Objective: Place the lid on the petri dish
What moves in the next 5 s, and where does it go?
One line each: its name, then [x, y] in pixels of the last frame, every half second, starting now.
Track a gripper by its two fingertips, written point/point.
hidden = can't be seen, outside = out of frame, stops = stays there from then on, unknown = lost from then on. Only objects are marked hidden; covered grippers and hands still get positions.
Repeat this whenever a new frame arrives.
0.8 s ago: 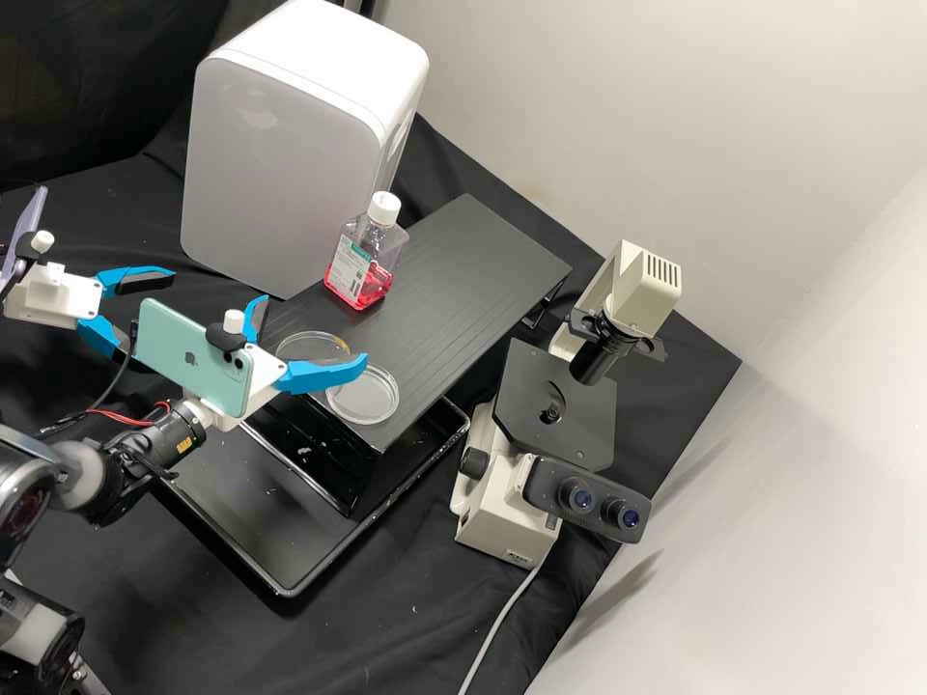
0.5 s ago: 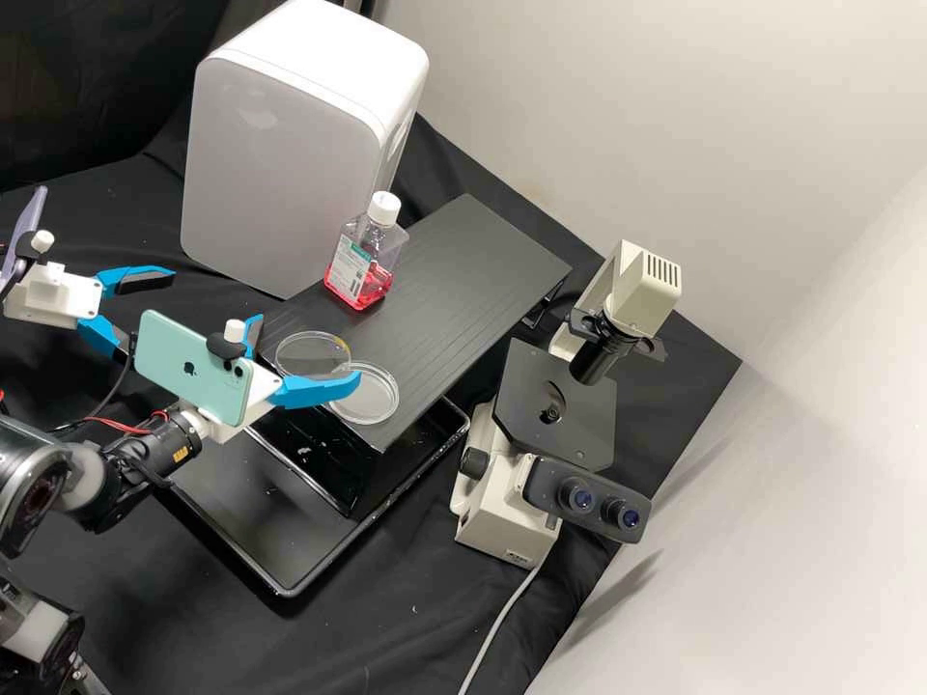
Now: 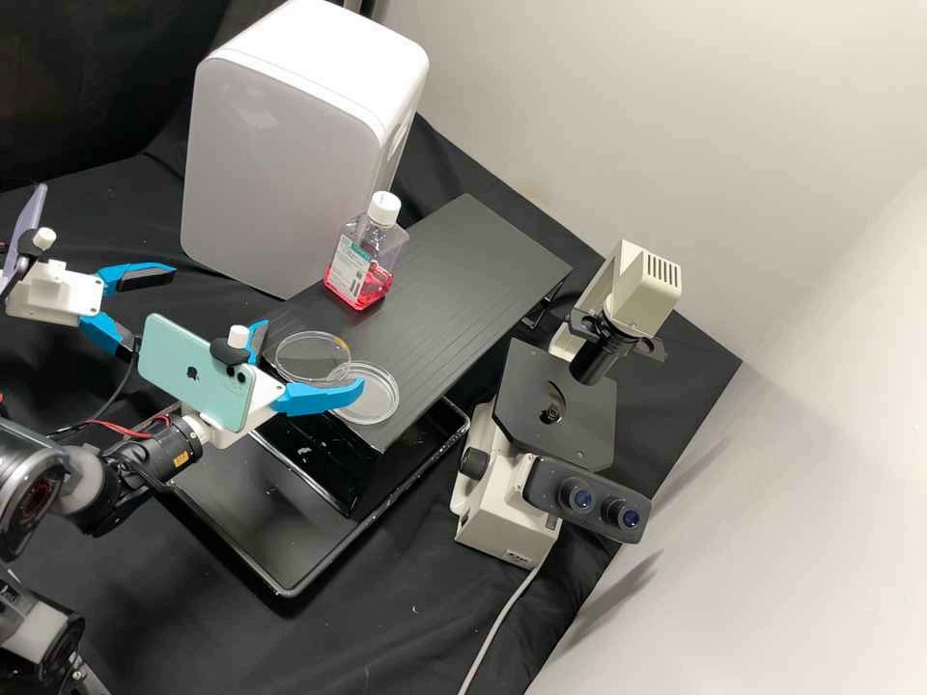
clear petri dish lid: [313, 358] [313, 358] [313, 358] [320, 360] [324, 363] [335, 371] [346, 378] [357, 386] [368, 392] stops
robot's right gripper: [357, 388]/[263, 326] [348, 376]/[284, 334] [348, 377]/[284, 335] [353, 383]/[291, 339] [366, 393]/[306, 345] [386, 425]/[332, 368] [390, 439]/[313, 349] [383, 428]/[302, 344] [383, 426]/[300, 344] [395, 423]/[314, 341] [407, 421]/[330, 340]

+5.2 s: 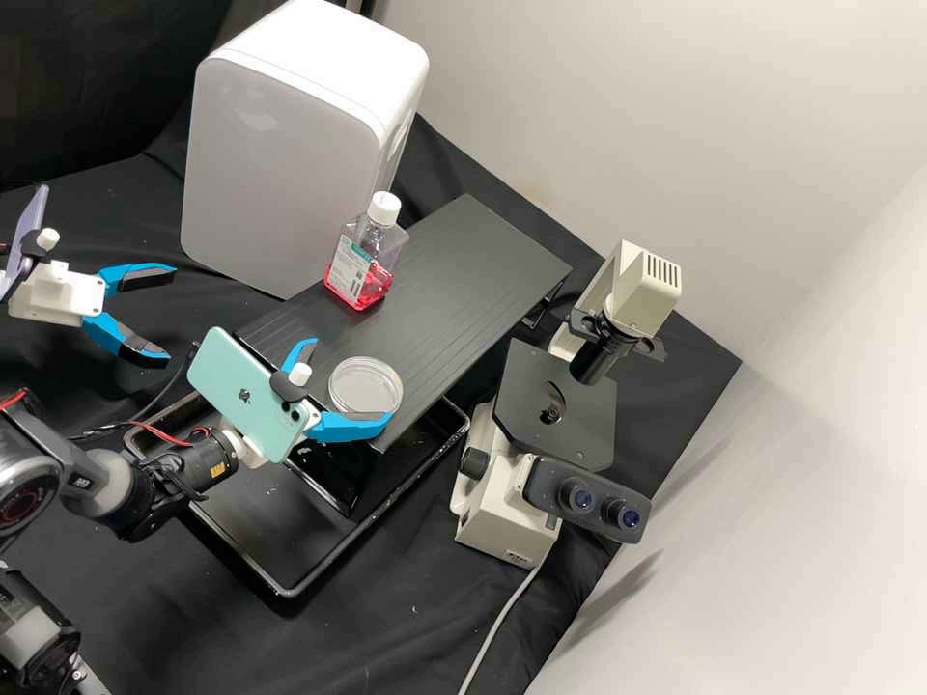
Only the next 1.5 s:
robot's right gripper: [384, 428]/[302, 344] [384, 427]/[301, 345] [399, 425]/[320, 342] [408, 417]/[332, 337]

